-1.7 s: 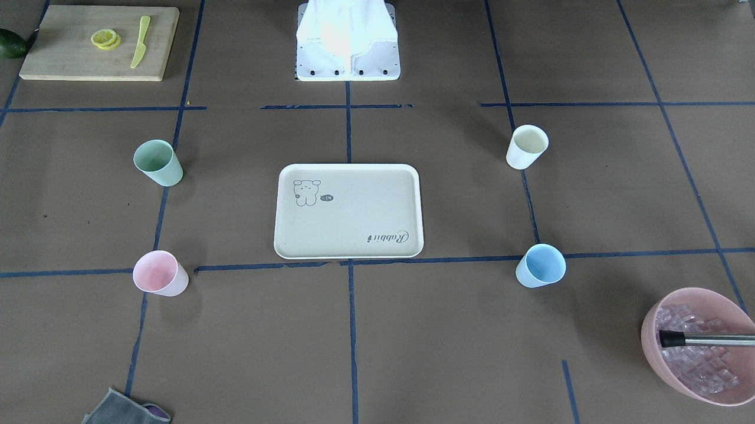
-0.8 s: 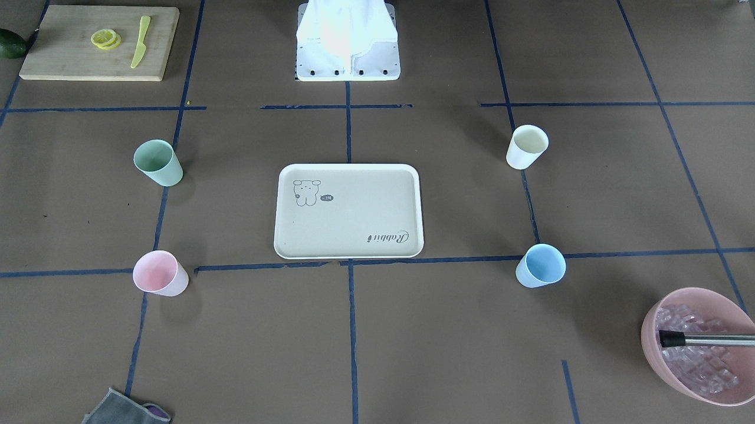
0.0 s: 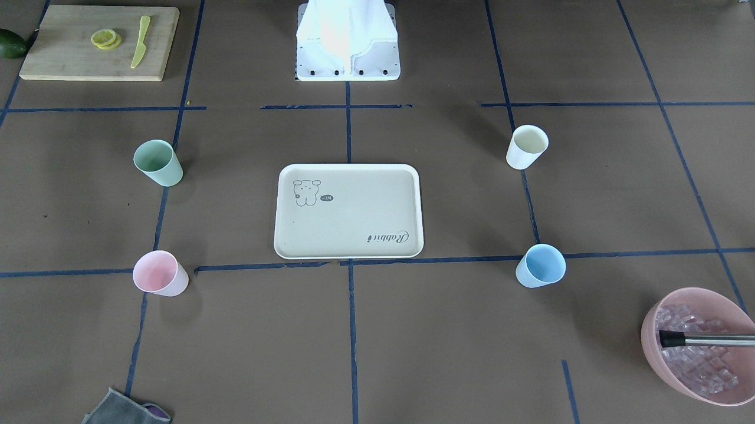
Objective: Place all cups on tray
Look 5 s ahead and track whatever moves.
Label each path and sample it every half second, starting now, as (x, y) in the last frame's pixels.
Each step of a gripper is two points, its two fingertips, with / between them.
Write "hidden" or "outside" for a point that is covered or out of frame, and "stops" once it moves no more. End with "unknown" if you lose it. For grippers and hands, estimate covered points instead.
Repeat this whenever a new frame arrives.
green cup: (158, 163) (158, 163) (158, 163) (158, 163) (159, 163) (164, 159) (194, 145) (252, 164) (288, 175) (294, 178) (294, 179)
robot's right gripper: outside (106, 157)/(56, 160) (141, 155)/(94, 156) (154, 156)/(109, 157) (156, 160)/(121, 160) (144, 160)/(142, 160) (174, 144)/(173, 144) (253, 167)/(251, 167) (278, 173)/(277, 173) (287, 176)/(273, 174) (260, 177)/(215, 172)

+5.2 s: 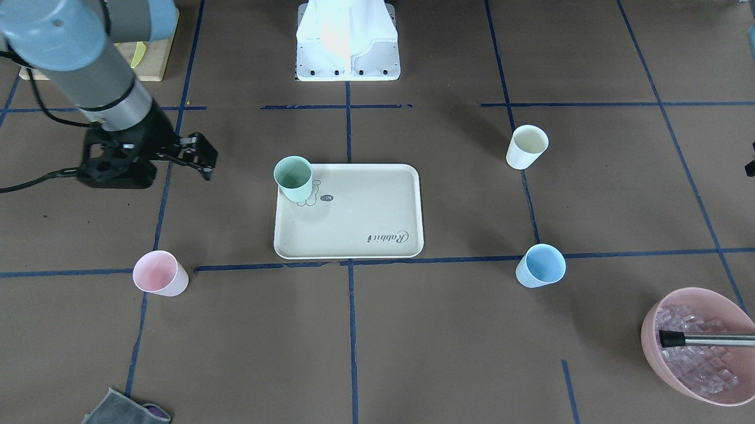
blue cup: (540, 266) (540, 266) (540, 266) (540, 266) (539, 266) (514, 264) (489, 262) (458, 253) (420, 236) (392, 224) (392, 224)
robot's left gripper: outside/(749, 173) (717, 208)/(668, 202) (627, 230)/(581, 231) (602, 259)/(562, 262) (582, 259)/(548, 263) (556, 265)/(554, 265) (534, 267)/(532, 267) (450, 242)/(449, 243) (407, 219)/(406, 219) (417, 207)/(399, 213) (493, 179)/(449, 186)
robot's right gripper: (208, 177)/(157, 176) (27, 168)/outside outside outside outside outside outside outside outside outside outside

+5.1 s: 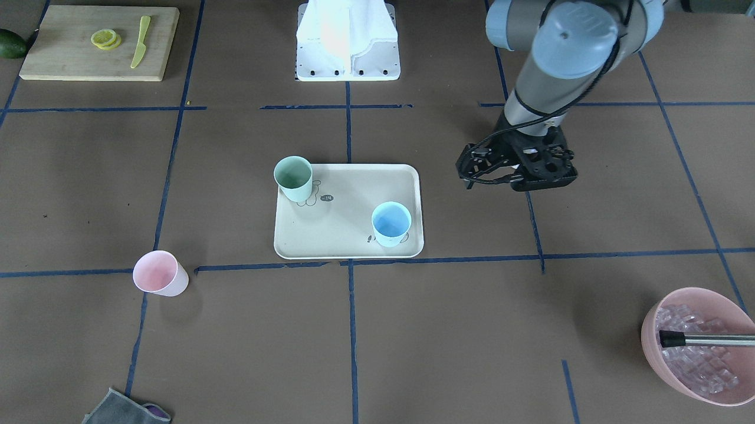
pink cup: (160, 273) (160, 273) (160, 273) (160, 273) (163, 273) (166, 272) (187, 264) (219, 252) (252, 241) (285, 230) (296, 226)
robot's left gripper: (511, 180)/(465, 185) (576, 181)/(529, 181) stops
robot's right gripper: outside (74, 223)/(23, 228) (139, 254)/(92, 261) (149, 268)/(103, 275) (158, 267)/(121, 273) (146, 273)/(144, 273) (166, 269)/(164, 269) (218, 240)/(217, 239) (271, 213)/(269, 212) (281, 218)/(279, 217) (292, 219)/(274, 215)

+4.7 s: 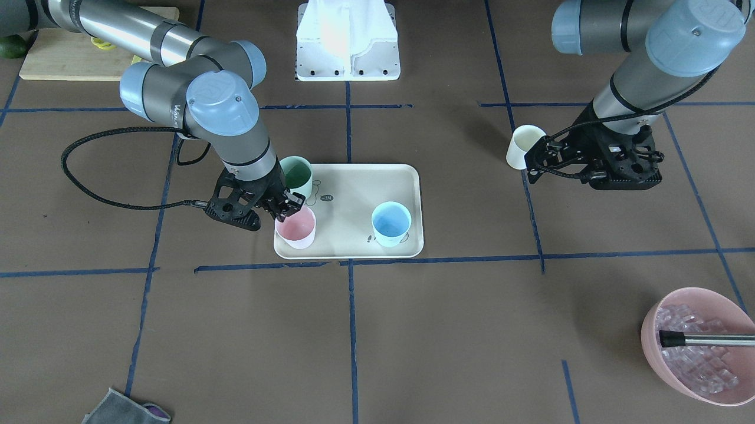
cream cup: (526, 147) (526, 147) (526, 147) (526, 147) (526, 147) (526, 147) (526, 147) (526, 147) (524, 147) (496, 147) (468, 146)
robot's left gripper: (579, 180)/(532, 179) (579, 180)/(532, 180) (594, 171)/(548, 171) (622, 148)/(578, 147) (595, 141)/(555, 142) (577, 140)/(538, 142) (576, 140)/(537, 143) (568, 137)/(531, 140) (558, 140)/(529, 143) (528, 142)/(527, 142) (490, 142)/(488, 142)
robot's right gripper: (282, 219)/(279, 218) (292, 222)/(267, 215) (227, 238)/(180, 233) (85, 237)/(33, 243) outside outside stops

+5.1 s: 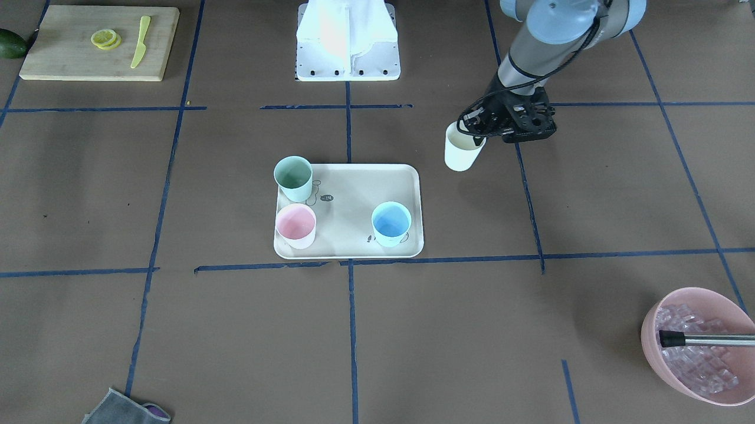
cream cup: (464, 146) (440, 157) (416, 169) (396, 178) stops
robot's left gripper: (479, 143)/(478, 143) (430, 157)/(429, 158) (408, 168)/(406, 168) (427, 165)/(399, 172) (513, 160)/(470, 165) (669, 176)/(618, 171) outside/(746, 167) outside stops

